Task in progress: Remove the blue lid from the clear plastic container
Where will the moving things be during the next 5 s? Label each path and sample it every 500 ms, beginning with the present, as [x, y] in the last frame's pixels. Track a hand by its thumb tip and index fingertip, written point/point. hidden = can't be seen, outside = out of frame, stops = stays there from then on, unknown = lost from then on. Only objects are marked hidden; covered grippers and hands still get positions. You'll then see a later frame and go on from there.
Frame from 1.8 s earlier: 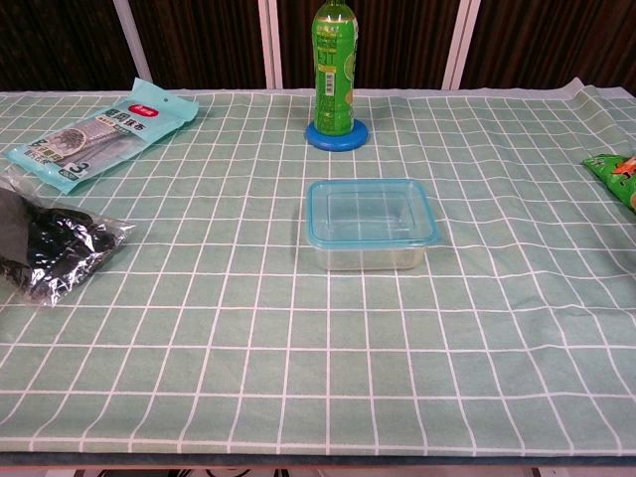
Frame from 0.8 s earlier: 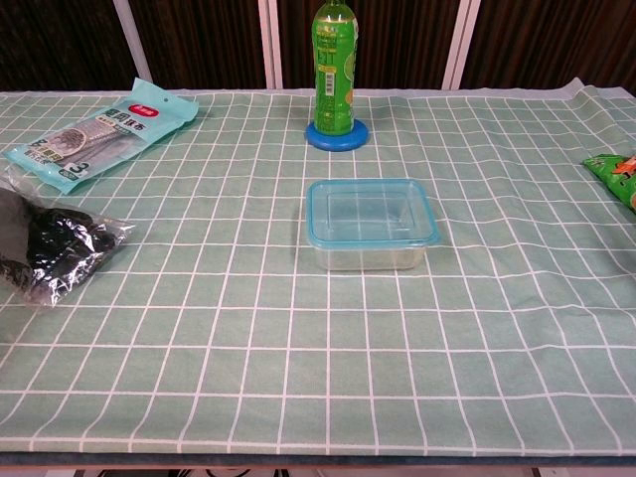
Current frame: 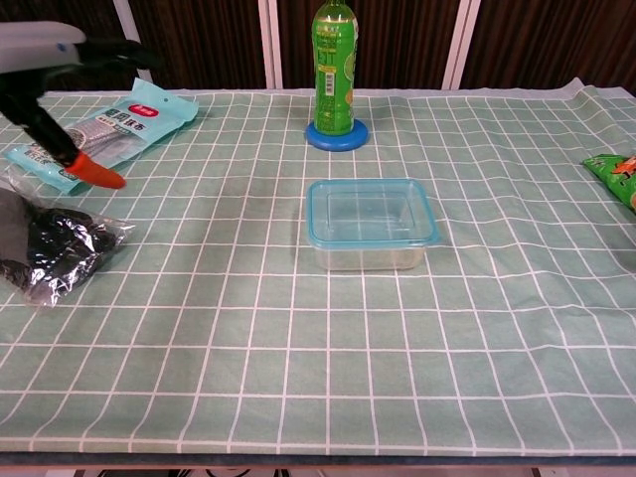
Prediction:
blue plastic lid: [371, 213] [371, 213] [371, 213] [373, 212] [377, 212] [371, 212] [371, 219] [386, 229] [394, 234] [396, 237] [395, 239]
clear plastic container: [370, 228] [370, 228] [370, 228] [373, 227] [376, 227] [370, 229] [370, 235] [384, 245] [392, 250] [394, 254] [394, 256]
left robot hand: [123, 184]/[159, 64] [278, 228]/[305, 120] [321, 247]/[340, 147] [362, 264]/[374, 172] [365, 262]/[392, 180] [350, 261]/[399, 187] [344, 267]/[403, 194] [359, 277]/[419, 202] [366, 284]/[428, 207] [369, 289]/[431, 211] [369, 291]/[430, 213]
right robot hand: outside outside outside outside outside outside [569, 295]/[547, 168] [453, 301]/[441, 178] [432, 294]/[427, 174] [432, 289]/[431, 170] [434, 289]/[433, 165]

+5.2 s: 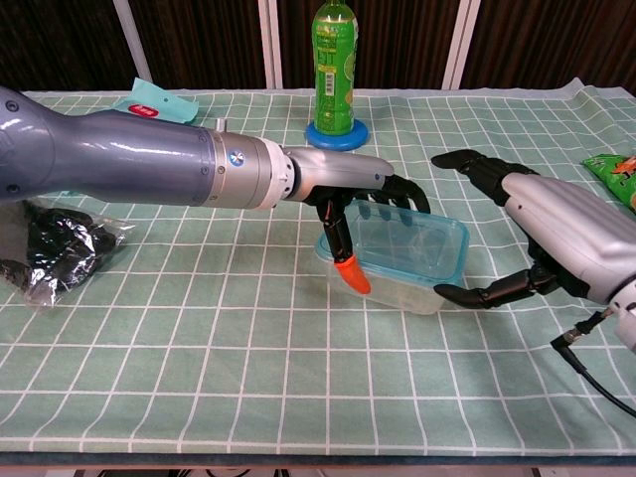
blue plastic lid: [395, 241] [389, 235] [389, 229] [380, 223] [376, 227] [383, 232] [392, 220] [413, 210] [438, 208] [467, 180] [507, 215]
clear plastic container: [393, 257] [387, 255] [388, 249] [379, 246] [375, 250] [382, 258] [387, 253] [384, 259] [350, 264] [325, 273] [325, 273]
left robot hand: [368, 292]/[428, 216] [363, 288]/[424, 213] [365, 281]/[423, 206] [355, 279]/[415, 204] [350, 283]/[414, 206] [355, 292]/[425, 211] [356, 280]/[426, 191] [336, 266]/[408, 177] [292, 233]/[363, 139] [227, 189]/[294, 83] [122, 169]/[181, 47]
right robot hand: [435, 288]/[432, 161] [430, 278]/[430, 148] [428, 273]/[431, 143] [416, 262]/[425, 133] [408, 267]/[416, 140] [415, 247]/[417, 145] [426, 231]/[429, 212] [432, 228]/[444, 219] [443, 211]/[459, 218] [488, 170]/[499, 167] [594, 222]/[580, 156]

